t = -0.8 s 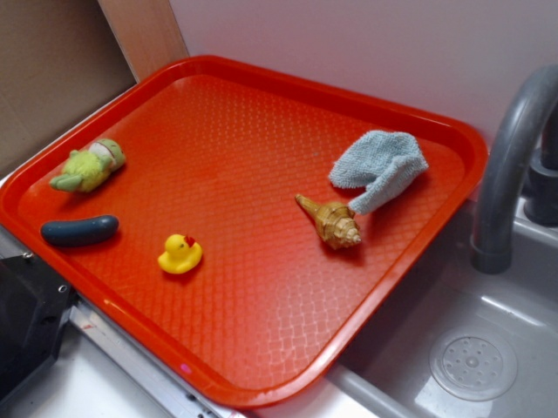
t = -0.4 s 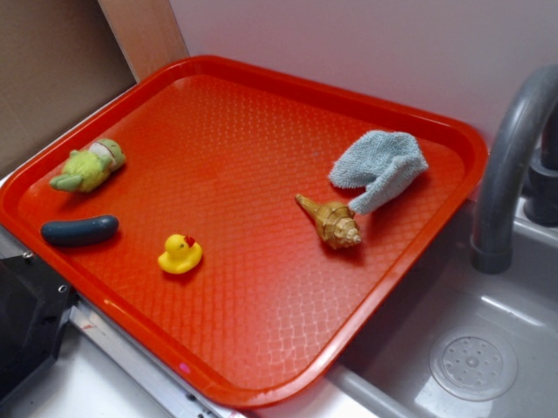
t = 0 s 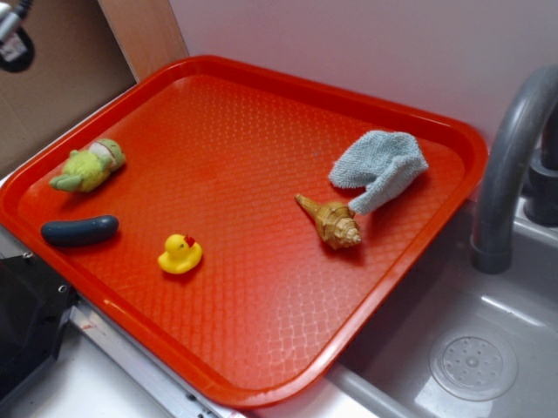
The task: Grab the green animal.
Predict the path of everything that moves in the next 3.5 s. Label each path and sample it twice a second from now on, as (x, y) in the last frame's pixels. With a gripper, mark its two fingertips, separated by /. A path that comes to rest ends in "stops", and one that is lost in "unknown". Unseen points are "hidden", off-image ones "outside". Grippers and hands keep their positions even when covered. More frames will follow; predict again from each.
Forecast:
green plush animal: (89, 166) (89, 166) (89, 166) (85, 165) (84, 165) (78, 161) (62, 115) (58, 27)
robot's right gripper: (21, 54)/(60, 65) (65, 76)/(104, 89) (85, 119)/(120, 136) (100, 159)/(134, 178) (107, 165)/(137, 185) (109, 164)/(134, 182) (98, 105)/(127, 121) (99, 8)/(138, 13)

